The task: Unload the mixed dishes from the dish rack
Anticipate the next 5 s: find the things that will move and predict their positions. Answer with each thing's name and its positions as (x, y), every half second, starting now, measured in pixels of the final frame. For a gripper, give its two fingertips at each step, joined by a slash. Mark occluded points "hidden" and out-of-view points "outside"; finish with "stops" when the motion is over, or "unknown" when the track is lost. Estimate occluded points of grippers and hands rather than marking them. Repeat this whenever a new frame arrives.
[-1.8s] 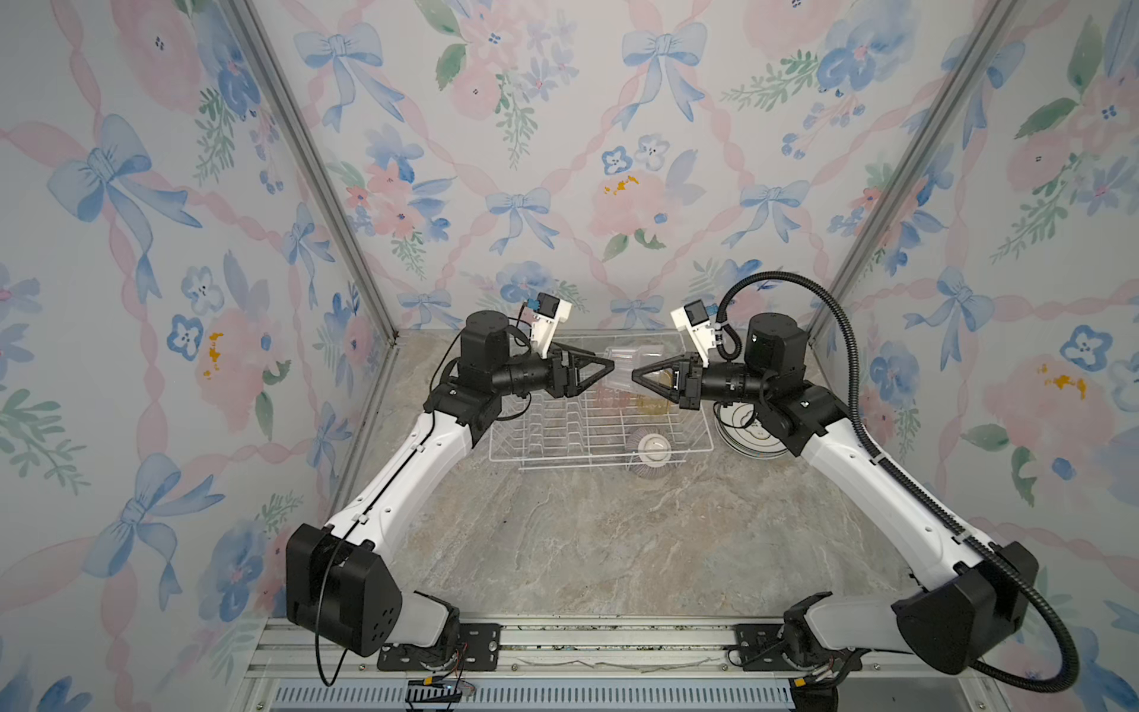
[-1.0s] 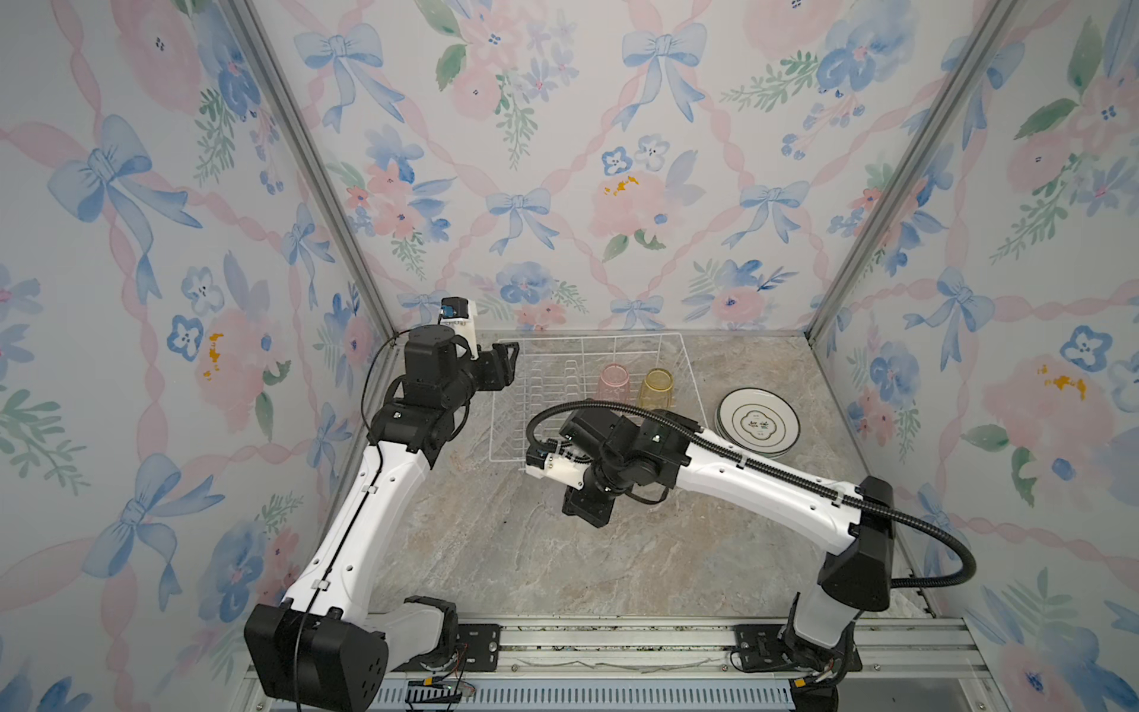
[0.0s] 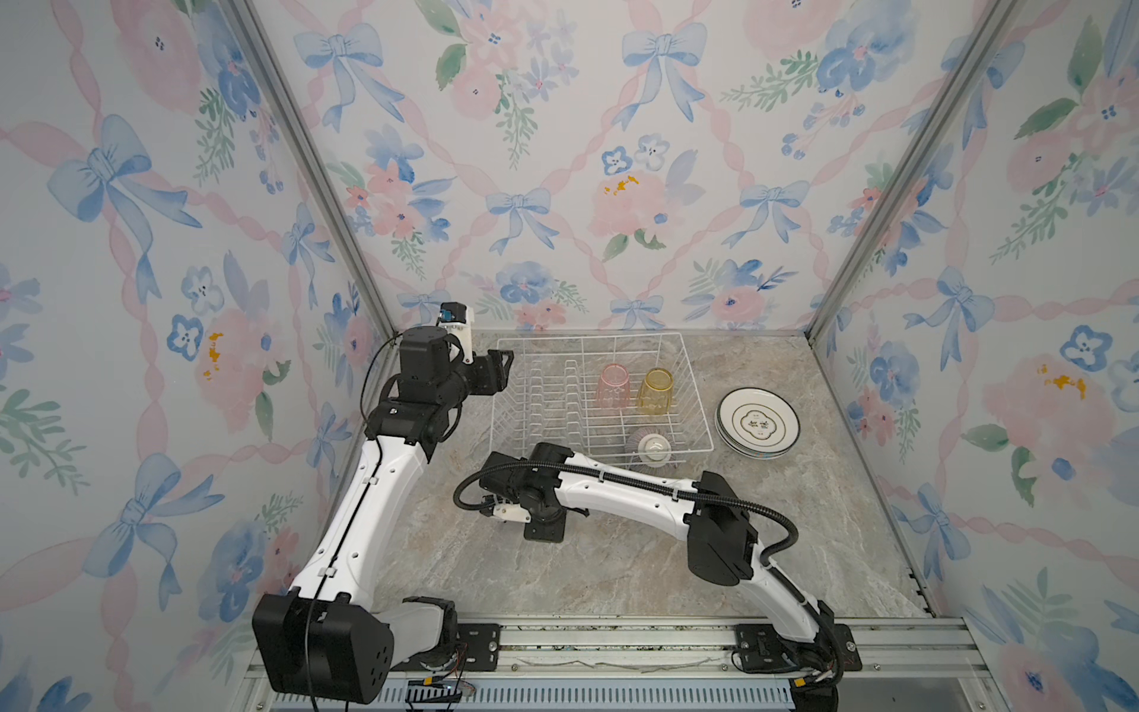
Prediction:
pink plastic cup: (614, 384) (614, 384) (614, 384) (614, 384) (614, 384) (614, 384) (614, 384) (614, 384) (615, 369) (627, 357) (642, 346)
robot's left gripper: (478, 356)/(509, 355) (486, 358)/(517, 358) (490, 359)/(520, 359) (574, 353)/(608, 363) (596, 361)/(627, 372) (603, 372)/(633, 385) (600, 377)/(629, 391) (606, 377)/(624, 385) (597, 361)/(616, 367) (619, 333)/(636, 337) (635, 335)/(645, 335)
robot's right gripper: (548, 526)/(549, 523) (549, 529)/(550, 514) (536, 519)/(542, 489) (643, 403)/(677, 382) (690, 393)/(726, 383) (695, 391)/(731, 382) (697, 389)/(732, 381) (695, 390)/(729, 383) (676, 397)/(702, 394) (663, 397)/(673, 400) (665, 374)/(672, 376)

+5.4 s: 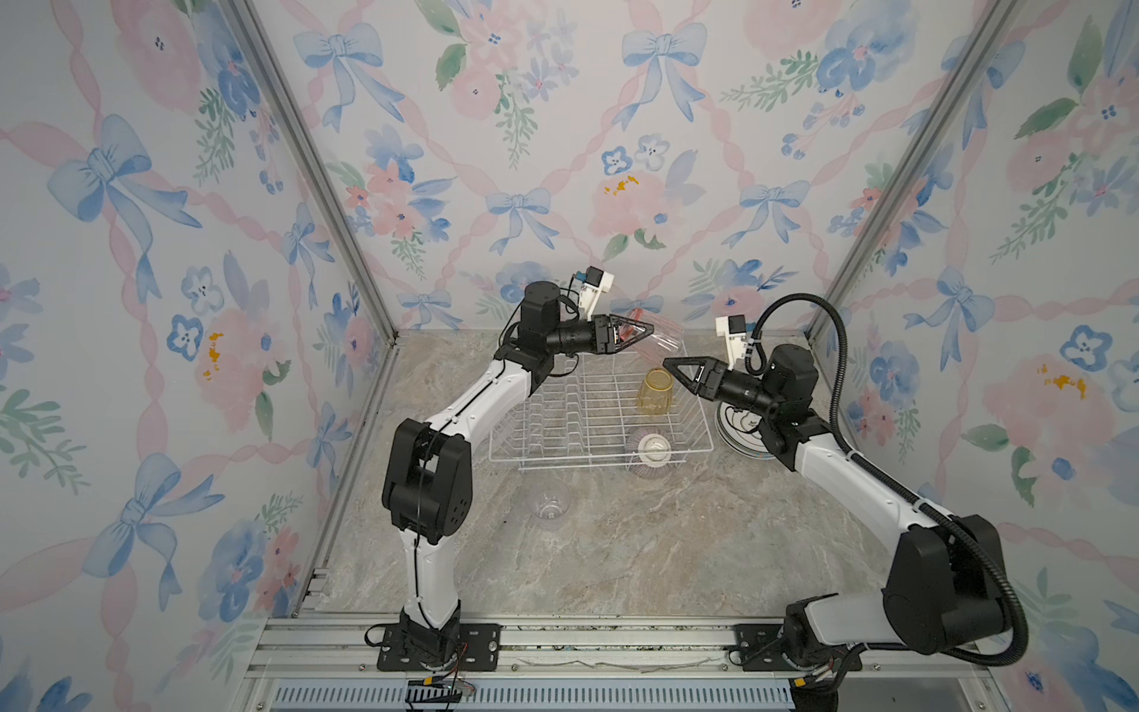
pink plastic cup: (653, 338) (655, 332) (657, 330) (659, 333) (655, 364) (623, 472) hidden (608, 505) stops
robot's left gripper: (641, 331)/(649, 331) (649, 328)/(656, 328) (652, 326)/(658, 323) (643, 326)/(652, 325) (589, 307)/(619, 313) (532, 330)/(577, 338) (519, 359)/(564, 371) (487, 360)/(533, 368) (489, 361)/(535, 370) (493, 362)/(538, 371) (568, 367)/(608, 382)
robot's right gripper: (665, 361)/(670, 363) (662, 345)/(665, 345) (662, 340)/(662, 340) (660, 343)/(661, 343) (654, 375)/(655, 374) (624, 500)/(625, 498) (608, 524)/(609, 522) (602, 528)/(603, 527) (598, 527)/(600, 521) (589, 527)/(598, 504) (657, 418)/(686, 402)

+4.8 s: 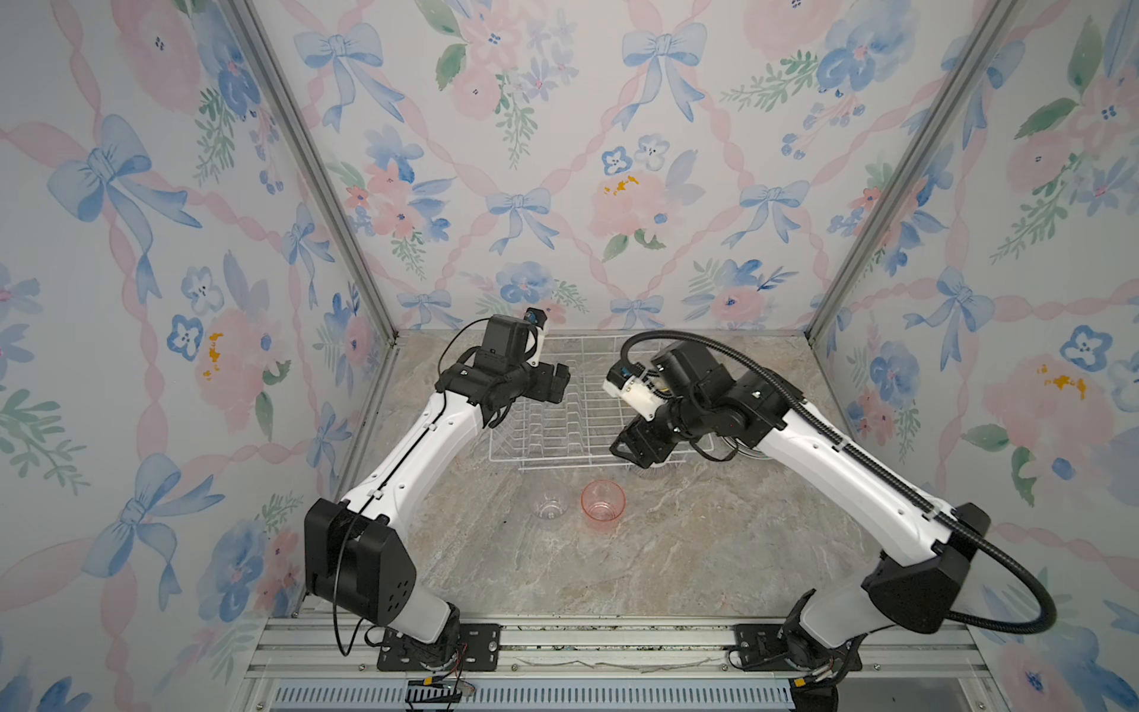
yellow plastic cup: hidden (655, 390) (655, 390) (655, 390) (655, 390) (650, 387) (645, 382) (661, 353) (670, 347) (677, 346) (684, 342)
robot's left gripper: (524, 367)/(567, 378) (623, 363)/(661, 382) (634, 367)/(670, 383) (640, 373)/(674, 389) (641, 377)/(673, 393) (643, 376)/(660, 383) (634, 374)/(652, 380) (652, 341)/(669, 344) (660, 341)/(670, 341) (670, 341)/(677, 340) (673, 342)/(679, 339)
robot's right gripper: (613, 451)/(635, 427) (693, 408)/(723, 402) (723, 397)/(753, 397) (727, 394)/(755, 396) (731, 391)/(759, 393) (729, 394)/(755, 397) (713, 395)/(729, 401) (696, 391)/(705, 396) (685, 376)/(691, 380) (676, 361)/(681, 364) (680, 351)/(681, 351)

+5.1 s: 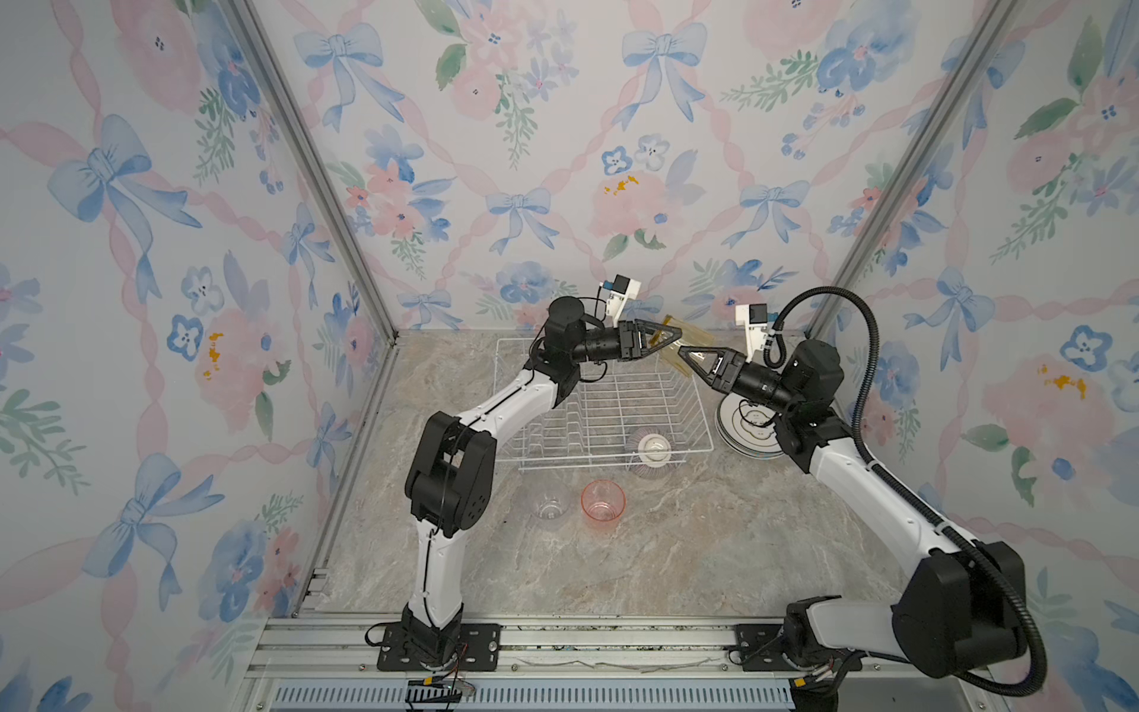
yellow plastic cup: (685, 342) (687, 342) (678, 417) (672, 488) (667, 512) (659, 512) stops
robot's left gripper: (674, 341)/(679, 338) (667, 343)/(678, 342) (616, 337)/(637, 338) (550, 340)/(589, 345) (531, 354)/(571, 359) (523, 356)/(564, 362) (524, 357)/(564, 362) (531, 361)/(568, 367) (620, 401)/(654, 425) (639, 430)/(670, 458) (647, 437)/(674, 459)
robot's right gripper: (680, 350)/(681, 350) (684, 346)/(684, 346) (680, 405)/(682, 405) (666, 509)/(667, 507) (653, 536)/(654, 535) (644, 535)/(646, 534) (639, 530)/(643, 525) (635, 511)/(648, 497) (700, 432)/(720, 428) (712, 433)/(733, 431) (721, 433)/(741, 432)

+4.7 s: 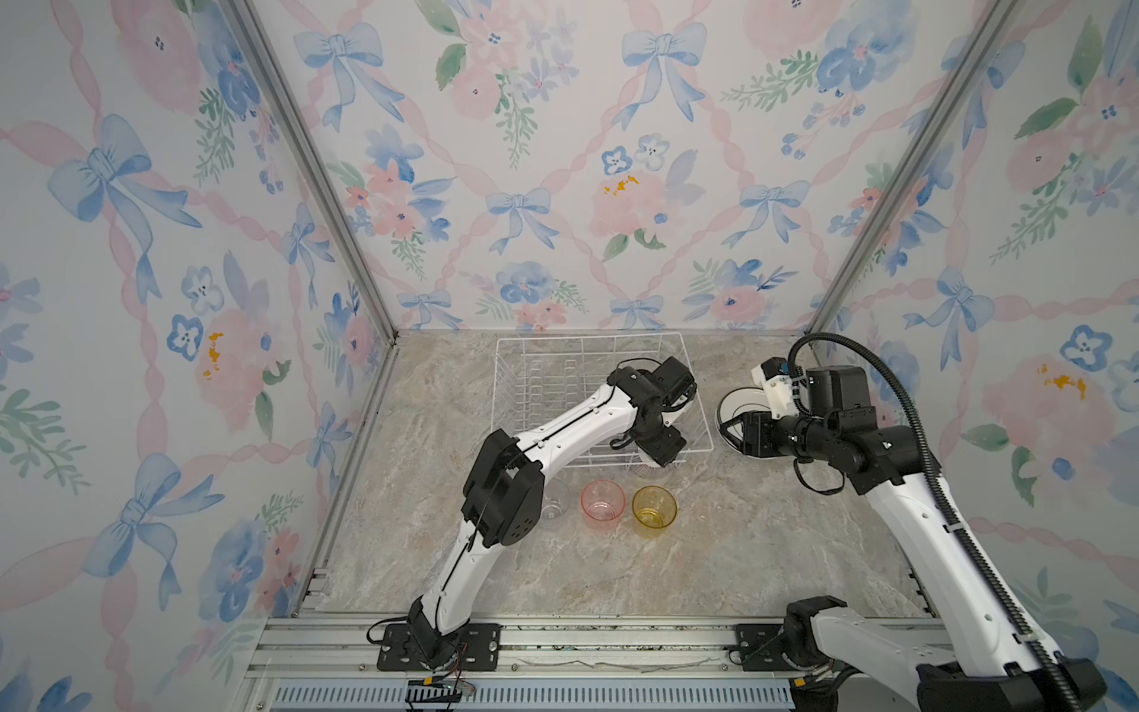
small bowl with white base: (653, 452) (653, 452) (653, 452) (653, 452) (653, 453) (643, 459) (627, 464) stops
robot's left gripper: (643, 436)/(670, 458) (651, 438)/(676, 458) (637, 411)/(665, 427) (650, 422)/(677, 438) (645, 430)/(672, 447) (638, 437)/(664, 454) (619, 427)/(644, 444) (602, 406)/(628, 422) (613, 428)/(638, 447) (615, 442)/(641, 460) (614, 441)/(641, 459)

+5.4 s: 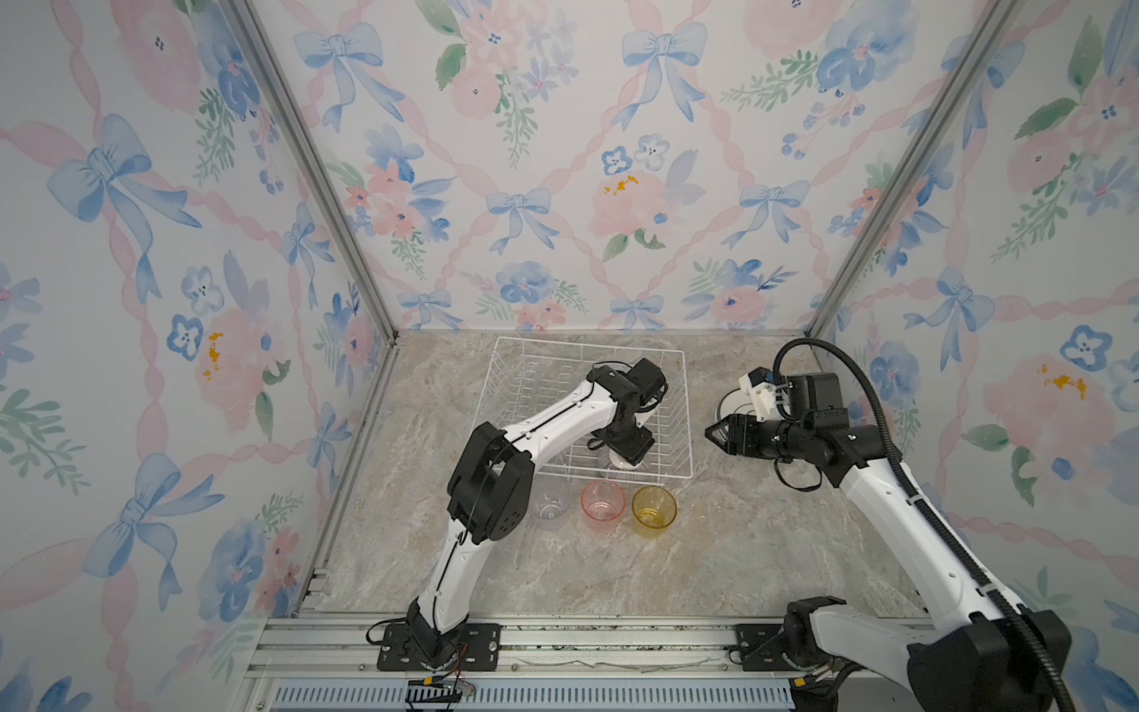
small bowl with white base: (625, 456) (625, 456) (625, 452) (643, 459) (643, 459) (643, 459) (643, 459) (643, 459) (643, 459) (644, 458) (647, 450)
robot's left gripper: (614, 442)/(639, 460) (620, 445)/(636, 456) (621, 443)/(635, 452) (619, 430)/(631, 436) (602, 420)/(619, 428) (577, 418)/(598, 424) (565, 406)/(586, 411) (556, 412)/(577, 416) (555, 414)/(576, 418) (560, 414)/(580, 419) (571, 418)/(588, 421)
robot's right gripper: (706, 433)/(726, 436) (706, 433)/(726, 436) (680, 442)/(700, 443) (652, 445)/(670, 446) (636, 451)/(658, 446) (635, 460)/(660, 451) (627, 461)/(654, 450) (630, 460)/(654, 450) (635, 460)/(655, 452) (637, 458)/(657, 450) (643, 444)/(663, 438)

